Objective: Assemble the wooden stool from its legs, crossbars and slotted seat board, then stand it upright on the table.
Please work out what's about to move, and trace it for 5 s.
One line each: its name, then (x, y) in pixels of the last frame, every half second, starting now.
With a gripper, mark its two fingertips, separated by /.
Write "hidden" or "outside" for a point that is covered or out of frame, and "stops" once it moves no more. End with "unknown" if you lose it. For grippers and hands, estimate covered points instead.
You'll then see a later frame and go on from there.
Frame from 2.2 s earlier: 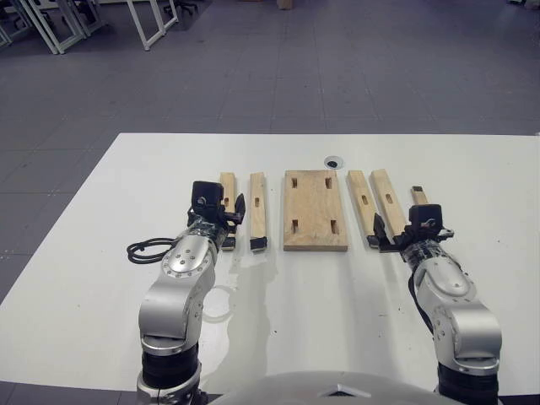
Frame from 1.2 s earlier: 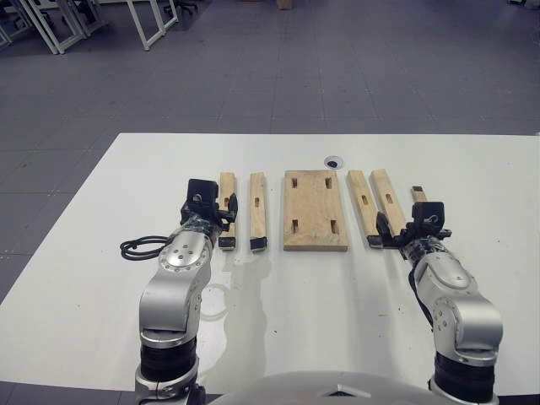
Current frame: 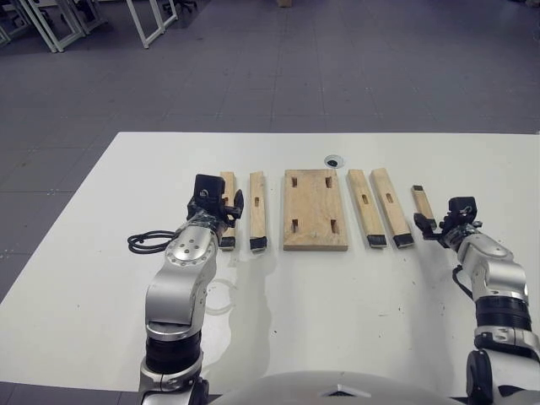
short wooden crossbar: (424, 208) (426, 208) (391, 180) (314, 147) (289, 159) (301, 158) (297, 160) (294, 163) (226, 150) (207, 161) (213, 182)
left gripper: (196, 189)/(240, 189) (200, 187)/(245, 187) (237, 173)/(266, 172) (291, 152)/(299, 150) (292, 148)/(302, 146) (286, 143)/(295, 140) (288, 138)/(295, 136) (289, 134)/(296, 132) (212, 117)/(223, 120) (191, 128)/(202, 132) (200, 151)/(209, 155)
right gripper: (415, 213)/(456, 212) (421, 216)/(445, 214) (391, 195)/(406, 190) (321, 170)/(336, 160) (298, 183)/(312, 172) (305, 182)/(321, 172) (301, 185)/(319, 175) (296, 189)/(316, 178) (323, 178)/(366, 170) (335, 172)/(388, 167) (338, 170)/(390, 167)

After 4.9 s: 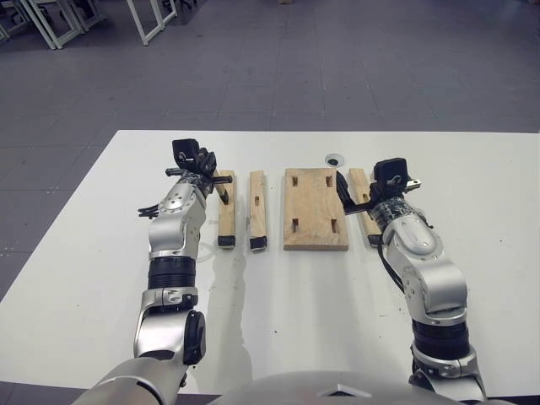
short wooden crossbar: (217, 181) (208, 187) (205, 194) (222, 203) stops
slotted wooden leg: (227, 211) (218, 214) (216, 220) (233, 231) stops
left gripper: (203, 149)/(213, 153) (194, 159)/(204, 161) (190, 171)/(199, 171) (210, 182)/(220, 182) (194, 196)/(232, 198) (187, 183)/(228, 184) (180, 167)/(222, 168) (173, 151)/(216, 152) (164, 151)/(225, 152) (182, 192)/(232, 192) (209, 247)/(240, 248)

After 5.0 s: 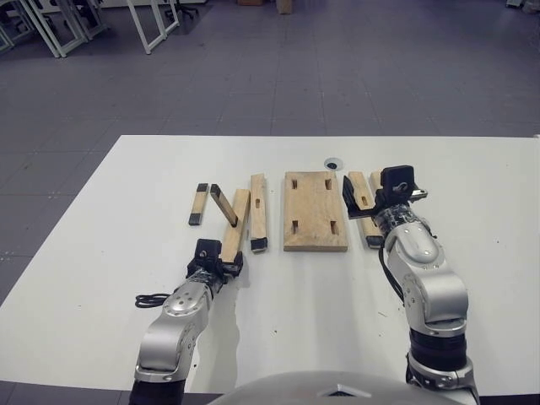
short wooden crossbar: (224, 206) (222, 107) (230, 27) (274, 26) (318, 26) (362, 18) (383, 7) (386, 5) (386, 8) (385, 16) (383, 30)
slotted wooden leg: (235, 232) (258, 129) (286, 49) (329, 61) (373, 73) (409, 65) (418, 52) (418, 50) (424, 52) (425, 56) (422, 62)
left gripper: (211, 251)/(240, 251) (237, 170)/(258, 169) (262, 109)/(276, 106) (281, 121)/(294, 118) (300, 133)/(313, 130) (283, 169)/(307, 181) (271, 202)/(302, 224) (268, 212)/(292, 239) (260, 217)/(274, 251) (261, 208)/(272, 245) (275, 178)/(297, 211)
right gripper: (345, 175)/(397, 174) (354, 156)/(399, 158) (361, 134)/(396, 141) (355, 106)/(372, 115) (348, 77)/(347, 89) (366, 53)/(360, 68) (379, 34)/(376, 52) (380, 31)/(378, 49) (381, 37)/(381, 54) (380, 45)/(382, 61) (375, 56)/(379, 68)

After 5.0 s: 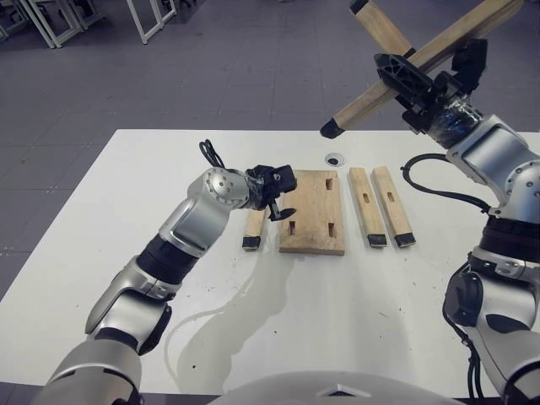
short wooden crossbar: (383, 30) (383, 29) (356, 85) (330, 144) (316, 176) (308, 182) (311, 183) (319, 184) (319, 182) (321, 187) (325, 190)
slotted wooden leg: (422, 62) (422, 62) (395, 108) (367, 157) (351, 184) (345, 186) (348, 187) (358, 191) (358, 189) (362, 191) (367, 192)
slotted wooden seat board: (311, 213) (311, 213) (295, 235) (283, 252) (283, 253) (285, 253) (290, 253) (294, 254) (294, 254) (300, 262) (304, 266)
left gripper: (275, 178)/(297, 211) (274, 200)/(294, 230) (256, 210)/(268, 246) (241, 218)/(247, 259) (242, 218)/(249, 258) (244, 218)/(252, 258) (247, 220)/(257, 259) (251, 221)/(262, 259) (251, 222)/(262, 259) (242, 240)/(271, 270) (242, 246)/(276, 272)
right gripper: (375, 56)/(379, 68) (374, 54)/(378, 68) (351, 110)/(359, 115) (329, 168)/(340, 165) (317, 199)/(329, 192) (312, 206)/(326, 195) (316, 206)/(330, 196) (324, 215)/(340, 201) (331, 240)/(348, 212) (423, 130)/(460, 124) outside

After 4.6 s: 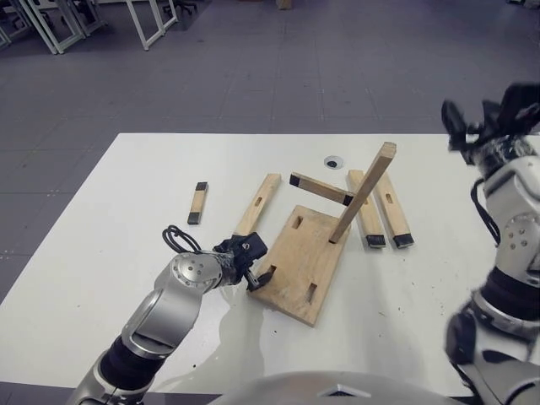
short wooden crossbar: (321, 189) (326, 190) (329, 190) (329, 189) (326, 183) stops
slotted wooden leg: (391, 208) (391, 208) (391, 208) (391, 208) (391, 208) (391, 208) (397, 208) (351, 179) (297, 146) (259, 124) (244, 119)
left gripper: (240, 245)/(273, 273) (242, 246)/(277, 272) (244, 246)/(280, 271) (244, 247)/(281, 269) (246, 236)/(288, 250) (254, 210)/(299, 222) (251, 201)/(298, 212) (270, 179)/(298, 186) (293, 154)/(298, 156) (298, 132)/(290, 129) (276, 116)/(268, 109)
right gripper: (445, 101)/(488, 101) outside outside (464, 61)/(482, 60) (393, 242)/(432, 234) (388, 241)/(424, 235) (394, 228)/(416, 224) (367, 217)/(386, 209) (333, 205)/(350, 193) (331, 208)/(344, 192) (377, 231)/(383, 213)

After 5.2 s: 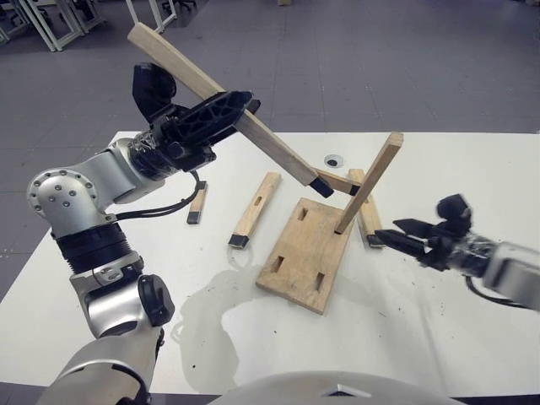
short wooden crossbar: (328, 181) (328, 181) (322, 190) (322, 197) (322, 197) (321, 197) (319, 193) (322, 191) (324, 189) (326, 190) (328, 192)
slotted wooden leg: (369, 183) (369, 183) (364, 181) (356, 175) (356, 175) (354, 176) (354, 174) (358, 175) (361, 175) (364, 175) (367, 176)
slotted wooden seat board: (307, 256) (307, 256) (326, 267) (348, 269) (348, 269) (347, 270) (343, 267) (341, 267) (340, 265) stops
slotted wooden leg: (228, 109) (243, 107) (237, 121) (264, 192) (265, 204) (267, 202) (274, 195) (280, 191) (284, 186) (287, 186) (291, 188)
left gripper: (260, 103)/(253, 94) (276, 104)/(274, 99) (267, 124)/(273, 124) (288, 192)/(293, 208) (283, 202)/(291, 214) (283, 199)/(292, 210) (291, 195)/(300, 208) (295, 191)/(303, 207) (297, 187)/(305, 203) (300, 188)/(308, 204) (303, 191)/(310, 207)
right gripper: (375, 232)/(393, 222) (322, 272)/(349, 249) (348, 287)/(367, 258) (379, 273)/(390, 246) (379, 273)/(390, 246) (377, 272)/(388, 246) (372, 271)/(385, 246) (369, 272)/(383, 246) (367, 273)/(379, 245) (362, 245)/(375, 221) (356, 209)/(370, 192)

